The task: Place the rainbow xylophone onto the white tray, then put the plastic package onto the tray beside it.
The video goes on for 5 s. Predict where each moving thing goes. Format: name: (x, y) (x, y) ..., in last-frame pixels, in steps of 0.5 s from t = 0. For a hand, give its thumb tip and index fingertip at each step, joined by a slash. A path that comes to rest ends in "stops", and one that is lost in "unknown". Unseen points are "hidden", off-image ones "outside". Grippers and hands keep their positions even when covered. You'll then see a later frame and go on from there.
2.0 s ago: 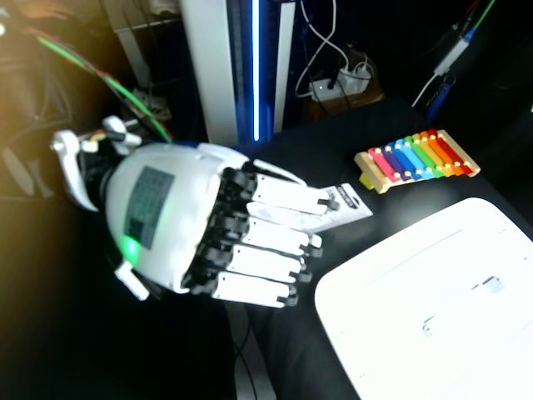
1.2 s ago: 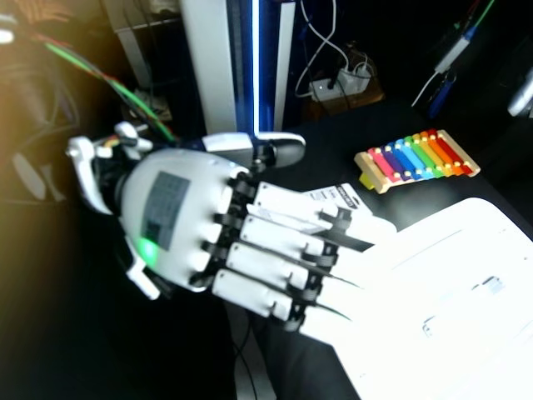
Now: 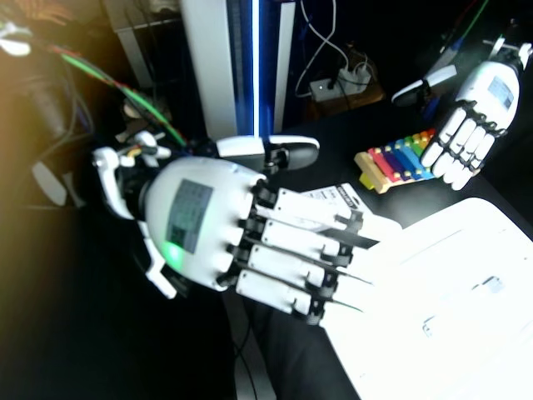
rainbow xylophone: (417, 160) (417, 160) (417, 160) (417, 160) (416, 158) (416, 159) (425, 157) (449, 150) (473, 143) (512, 115) (521, 173)
left robot hand: (318, 150)/(401, 231) (321, 149)/(406, 229) (322, 147)/(409, 224) (322, 146)/(411, 217) (324, 140)/(416, 208) (325, 140)/(414, 205) (326, 140)/(413, 203) (327, 141)/(412, 202) (327, 142)/(411, 202) (326, 143)/(412, 205) (329, 142)/(415, 206)
right robot hand: (392, 101)/(423, 164) (386, 100)/(412, 174) (384, 107)/(409, 185) (381, 120)/(404, 198) (384, 131)/(401, 198) (387, 135)/(400, 195) (400, 132)/(410, 189) (429, 117)/(438, 179) (458, 102)/(466, 168) (502, 88)/(531, 154) (505, 148)/(531, 215)

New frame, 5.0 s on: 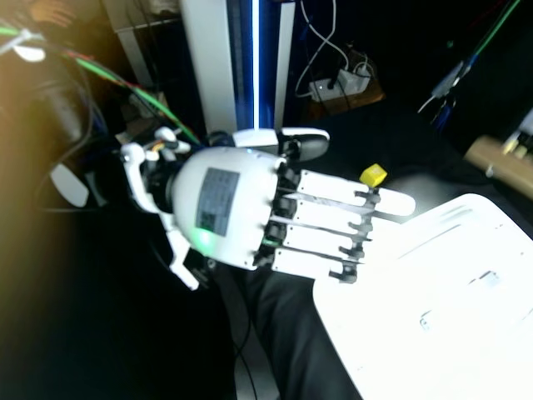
rainbow xylophone: (521, 173) (512, 240) (491, 272) (473, 282) (465, 292) stops
left robot hand: (329, 142)/(415, 206) (330, 140)/(416, 201) (329, 139)/(418, 193) (331, 135)/(422, 185) (336, 127)/(431, 171) (323, 104)/(441, 124) (320, 113)/(441, 140) (292, 123)/(398, 180) (284, 141)/(382, 195) (277, 158)/(367, 209) (270, 156)/(353, 216)
right robot hand: (505, 148)/(531, 215) (469, 211)/(531, 273) (451, 242)/(512, 313) (441, 253)/(493, 335) (434, 260)/(495, 352) (439, 219)/(526, 322) (457, 163)/(531, 242) (464, 139)/(531, 211) (469, 132)/(531, 201) (473, 125)/(531, 192) (466, 123)/(531, 190)

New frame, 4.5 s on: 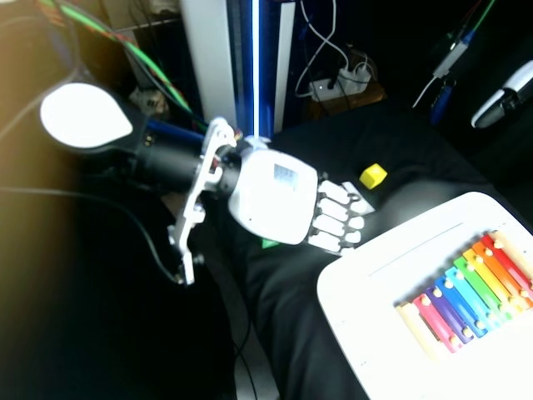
plastic package with white card: (310, 211) (310, 211) (310, 211) (310, 211) (310, 211) (307, 204) (305, 198) (299, 195) (310, 196) (316, 202) hidden
small green block: (270, 239) hidden hidden hidden hidden hidden hidden (213, 316) (254, 356) (272, 376) (272, 376)
left robot hand: (277, 158)/(367, 209) (270, 156)/(353, 216) (263, 154)/(338, 223) (268, 162)/(341, 231) (272, 190)/(338, 236) (281, 198)/(326, 229) (288, 205)/(314, 223) (288, 207)/(302, 223) (304, 205)/(320, 220) (333, 201)/(351, 217) (386, 196)/(412, 212)
right robot hand: (473, 125)/(531, 192) (466, 123)/(531, 190) (460, 122)/(531, 188) (453, 118)/(531, 183) (455, 127)/(531, 190) (453, 130)/(531, 193) (452, 132)/(531, 196) (452, 134)/(531, 198) (449, 134)/(531, 198) (446, 133)/(531, 198) (444, 135)/(531, 199)

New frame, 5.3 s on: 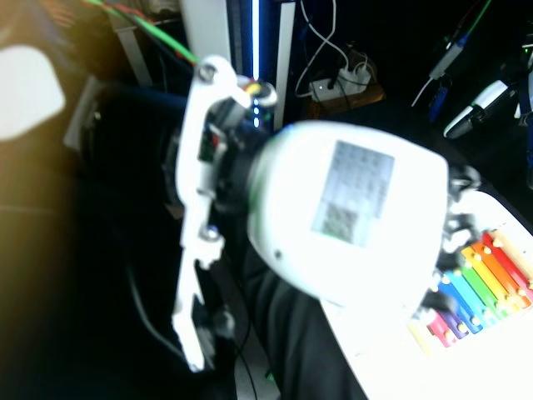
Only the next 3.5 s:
plastic package with white card: hidden hidden (440, 270) (430, 274) (426, 268) (396, 252) stops
left robot hand: (422, 204)/(450, 218) (435, 234)/(460, 248) (441, 260)/(465, 274) (423, 265)/(456, 289) (410, 259)/(490, 321) (393, 228)/(528, 310) (385, 167)/(531, 217) (346, 124)/(514, 113)
right robot hand: (444, 135)/(531, 199) (445, 134)/(531, 199) (446, 133)/(531, 198) (445, 133)/(531, 198) (446, 134)/(531, 198) (446, 135)/(531, 199) (454, 126)/(531, 191) (463, 93)/(531, 161)

